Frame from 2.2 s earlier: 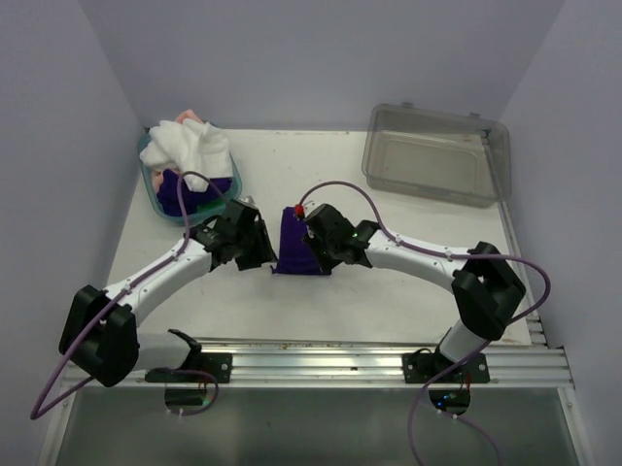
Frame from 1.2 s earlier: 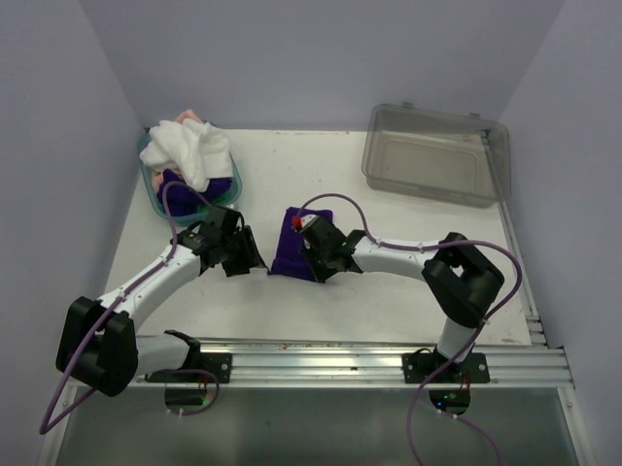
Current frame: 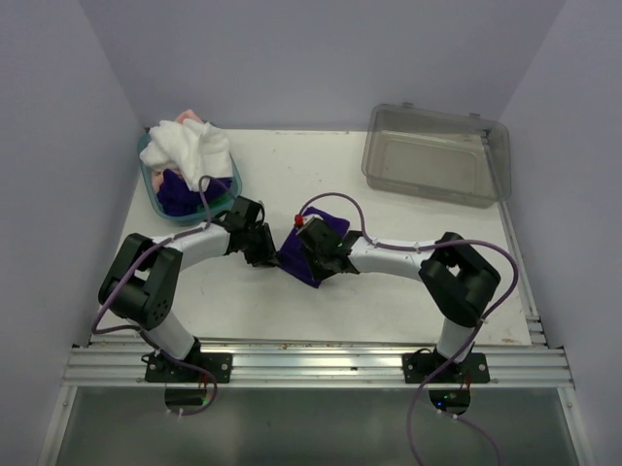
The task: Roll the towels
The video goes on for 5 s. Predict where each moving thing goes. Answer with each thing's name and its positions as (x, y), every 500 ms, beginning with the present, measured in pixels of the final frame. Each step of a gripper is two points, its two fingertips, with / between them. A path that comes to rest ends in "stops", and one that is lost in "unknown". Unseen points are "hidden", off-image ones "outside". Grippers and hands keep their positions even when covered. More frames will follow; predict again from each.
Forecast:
robot's left gripper: (275, 263)/(280, 262) (264, 251)/(283, 246) (258, 247)/(275, 241) (249, 251)/(274, 243) (247, 258)/(271, 250) (249, 255)/(272, 248) (254, 264)/(270, 260) (266, 269)/(275, 267) (265, 288)/(280, 286) (266, 284)/(280, 282) (274, 279)/(282, 277)
robot's right gripper: (313, 276)/(316, 275) (302, 273)/(315, 267) (291, 278)/(304, 268) (296, 279)/(309, 272) (328, 247)/(337, 246) (327, 212)/(335, 210) (305, 251)/(316, 249) (314, 283)/(321, 283) (328, 289)/(330, 289) (324, 287)/(335, 286) (326, 292)/(332, 292)

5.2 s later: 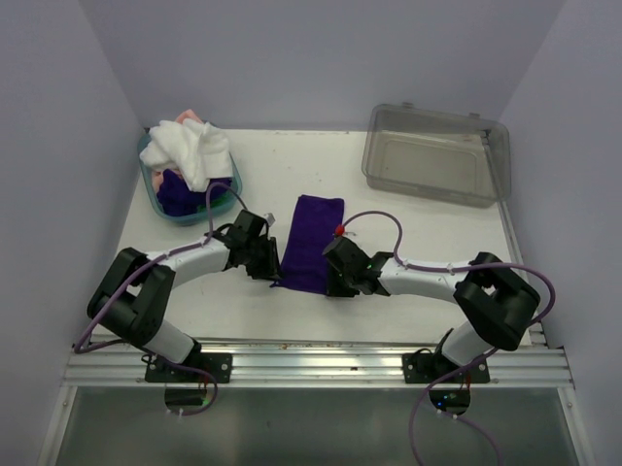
purple towel: (312, 245) (312, 245) (313, 242) (315, 234) (315, 230) (315, 230) (315, 230) (315, 230) (315, 230) (316, 237) (313, 249)
robot's left gripper: (277, 277)/(283, 277) (280, 278)/(280, 278) (283, 272)/(283, 272) (292, 255)/(292, 255) (287, 249)/(287, 249) (285, 246)/(292, 244) (277, 246)/(296, 240) (279, 233)/(282, 232) (293, 254)/(293, 254) (296, 250)/(296, 250) (288, 249)/(288, 249)
robot's right gripper: (326, 292)/(331, 292) (326, 292)/(330, 292) (333, 285)/(333, 285) (335, 257)/(335, 257) (337, 252)/(337, 252) (337, 253)/(339, 254) (331, 246)/(342, 247) (329, 244)/(329, 244) (328, 244)/(328, 244) (331, 256)/(331, 256) (321, 277)/(321, 277)

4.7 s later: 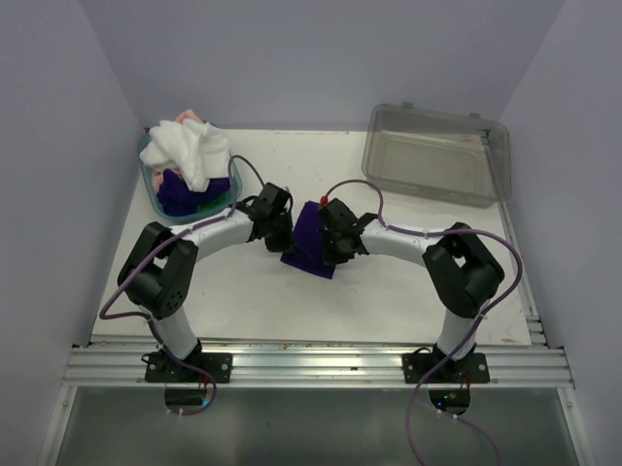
purple towel: (316, 240) (312, 254) (312, 254) (312, 254) (311, 257) (309, 259) (308, 261) stops
robot's left gripper: (295, 250)/(295, 250) (282, 245)/(282, 245) (267, 248)/(268, 248) (251, 254)/(252, 253) (256, 277)/(268, 273) (267, 284)/(287, 275) (275, 277)/(280, 275) (276, 277)/(276, 277) (276, 277)/(276, 277) (266, 272)/(279, 265) (266, 264)/(278, 258)
robot's right gripper: (326, 264)/(326, 264) (322, 271)/(325, 271) (320, 264)/(330, 260) (311, 288)/(320, 278) (308, 286)/(309, 285) (297, 292)/(298, 292) (295, 291)/(297, 289) (278, 298)/(290, 283) (282, 291)/(284, 288) (284, 283)/(284, 283) (284, 281)/(284, 281)

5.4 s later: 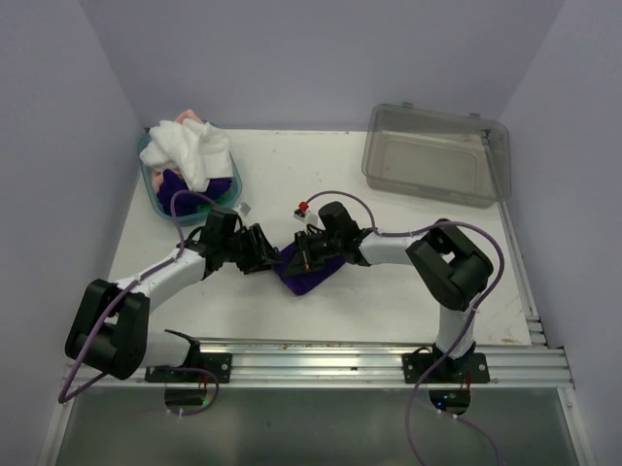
robot's left gripper: (271, 266)/(282, 260) (274, 265)/(284, 259) (275, 264)/(285, 259) (277, 259)/(287, 254) (279, 260)/(288, 255) (280, 261)/(289, 255) (281, 259)/(290, 254) stops
robot's right gripper: (284, 275)/(284, 275) (286, 274)/(286, 274) (291, 275)/(291, 275) (293, 276)/(293, 276) (296, 277)/(296, 278) (305, 269)/(311, 269) (304, 279)/(304, 279) (316, 283)/(316, 283) (296, 276)/(297, 275) (297, 285)/(303, 280) (297, 287)/(307, 280)

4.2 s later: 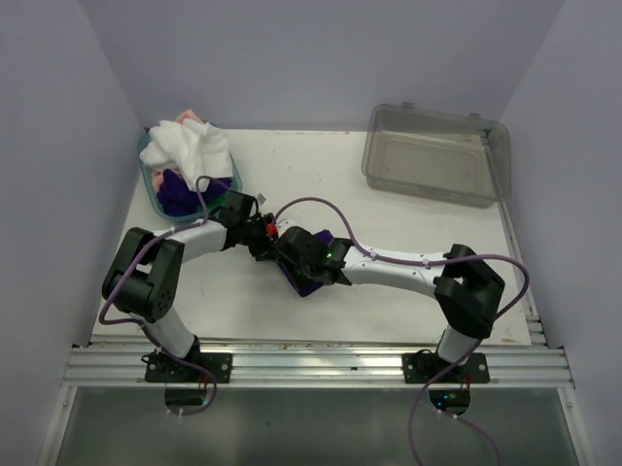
purple towel: (310, 263) (310, 263) (310, 262) (306, 261) (298, 272) (304, 273) stops
robot's left gripper: (282, 256)/(291, 251) (281, 256)/(291, 250) (281, 255)/(292, 249) (274, 256)/(293, 244) (262, 252)/(281, 239) (260, 271)/(280, 258) (273, 275)/(288, 266) (285, 273)/(286, 273) (284, 274)/(285, 274) (282, 275)/(284, 274) (273, 276)/(291, 264)
robot's right gripper: (295, 280)/(299, 277) (296, 286)/(304, 280) (301, 283)/(305, 280) (297, 282)/(297, 282) (293, 293)/(293, 293) (300, 293)/(300, 293) (300, 293)/(300, 293) (299, 293)/(304, 294) (296, 287)/(307, 279) (293, 300)/(304, 288) (300, 291)/(301, 290)

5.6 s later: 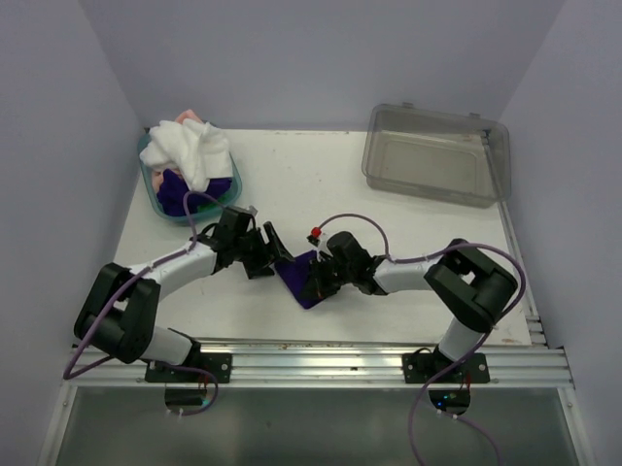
robot's left gripper: (274, 271)/(293, 259) (285, 275)/(291, 272) (285, 276)/(290, 272) (283, 276)/(290, 272) (272, 271)/(290, 259) (271, 275)/(289, 263) (280, 278)/(285, 274) (281, 277)/(284, 275) (280, 276)/(283, 274) (279, 276)/(283, 273) (271, 277)/(288, 266)
robot's right gripper: (300, 296)/(301, 296) (299, 298)/(305, 298) (292, 294)/(304, 286) (300, 292)/(303, 289) (299, 288)/(300, 288) (295, 286)/(295, 286) (293, 289)/(294, 289) (290, 284)/(300, 278) (289, 299)/(300, 286) (290, 292)/(291, 291) (297, 291)/(297, 291)

